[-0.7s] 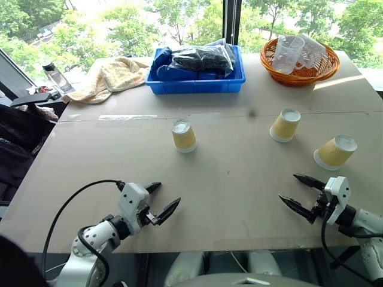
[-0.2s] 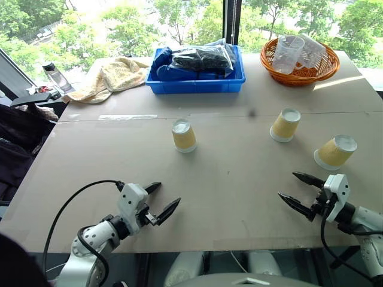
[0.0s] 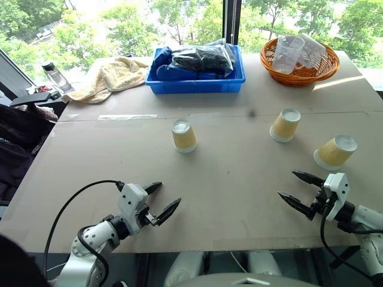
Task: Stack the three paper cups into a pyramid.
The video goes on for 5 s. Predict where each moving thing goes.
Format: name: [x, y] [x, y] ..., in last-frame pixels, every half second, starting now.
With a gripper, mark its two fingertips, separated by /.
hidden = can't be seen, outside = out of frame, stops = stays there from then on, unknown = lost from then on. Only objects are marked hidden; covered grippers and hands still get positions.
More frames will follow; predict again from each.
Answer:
yellow paper cup: [184, 136] [184, 135] [184, 134] [184, 135] [195, 147] [211, 168] [213, 176] [210, 176] [206, 176] stops
yellow paper cup: [285, 126] [285, 125] [285, 124] [284, 124] [284, 124] [284, 124] [284, 124] [280, 122] [275, 120] [274, 119] [261, 137]
yellow paper cup: [335, 152] [335, 152] [335, 152] [335, 151] [335, 151] [335, 151] [334, 151] [330, 148] [324, 145] stops
left gripper: [162, 182]/[181, 199] [167, 157]/[186, 170] [171, 132]/[192, 142] [176, 123]/[195, 131] [190, 136]/[205, 144] [209, 154]/[222, 171] [209, 152]/[219, 180] [194, 135]/[202, 165] [176, 116]/[186, 145] [172, 111]/[185, 137] [172, 117]/[183, 143]
right gripper: [278, 191]/[292, 172] [275, 178]/[289, 157] [273, 165]/[287, 142] [273, 165]/[287, 141] [276, 173]/[289, 145] [279, 182]/[289, 152] [279, 165]/[295, 141] [277, 129]/[302, 116] [270, 113]/[296, 106] [267, 113]/[288, 108] [255, 134]/[271, 124]

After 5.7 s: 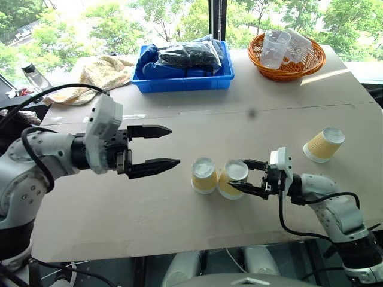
yellow paper cup: [324, 145] [324, 145] [328, 147] [332, 145] [336, 143] [330, 146] [328, 146] [310, 136] [261, 147] [224, 157] [225, 158]
left gripper: [172, 132]/[180, 161] [173, 132]/[181, 162] [192, 134]/[196, 166] [204, 132]/[207, 164] [213, 129]/[215, 160] [213, 127]/[216, 159] [213, 126]/[215, 157] [201, 129]/[206, 159] [179, 146]/[183, 178] [165, 159]/[169, 192] [163, 159]/[168, 190]
right gripper: [227, 182]/[239, 160] [226, 185]/[236, 157] [259, 176]/[274, 152] [291, 157]/[314, 142] [321, 136]/[351, 130] [317, 135]/[349, 127] [316, 133]/[342, 129] [301, 124]/[323, 119] [250, 141]/[262, 125] [213, 158]/[217, 132] [226, 162]/[231, 133]

